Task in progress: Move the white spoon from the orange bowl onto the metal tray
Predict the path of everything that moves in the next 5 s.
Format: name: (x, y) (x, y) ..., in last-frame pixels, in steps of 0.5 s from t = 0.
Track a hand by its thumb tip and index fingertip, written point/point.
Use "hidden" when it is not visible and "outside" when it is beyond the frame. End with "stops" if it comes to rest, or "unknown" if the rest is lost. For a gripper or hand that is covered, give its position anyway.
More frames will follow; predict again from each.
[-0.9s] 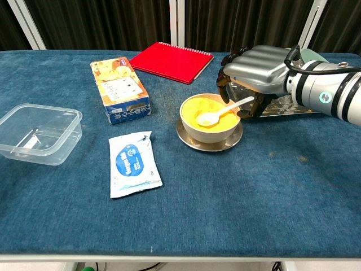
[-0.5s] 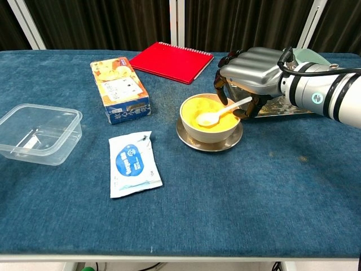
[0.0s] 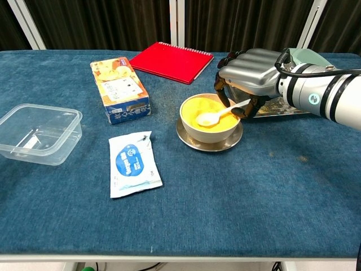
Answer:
white plastic spoon: (219, 113) (219, 113) (219, 110) (226, 96) (227, 95) (212, 109) (219, 99) (226, 91) (225, 89) (215, 97) (212, 106)
five-fingered robot hand: (234, 111)/(228, 106) (232, 112)/(227, 107) (232, 107)/(228, 102) (236, 86)/(229, 83) (235, 84)/(228, 81) (223, 99)/(215, 95) (231, 94)/(225, 89) (237, 85)/(231, 81) (233, 80)/(225, 76) (221, 87)/(214, 84) (221, 96)/(214, 92)

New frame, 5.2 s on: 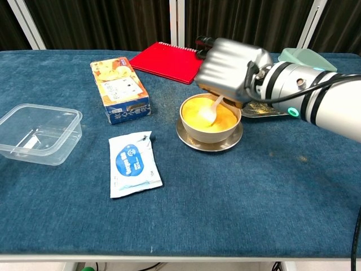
white plastic spoon: (213, 108) (221, 88) (222, 85) (212, 77) (211, 74) (208, 80) (210, 79) (217, 77) (245, 70) (280, 82) (273, 100)
five-fingered robot hand: (225, 99)/(217, 94) (234, 85)/(228, 81) (235, 76)/(227, 72) (219, 66)/(210, 63) (217, 64)/(208, 61) (213, 70)/(204, 67) (217, 69)/(208, 66) (226, 66)/(217, 62) (261, 63)/(254, 58) (296, 82)/(291, 76) (287, 101)/(276, 86)

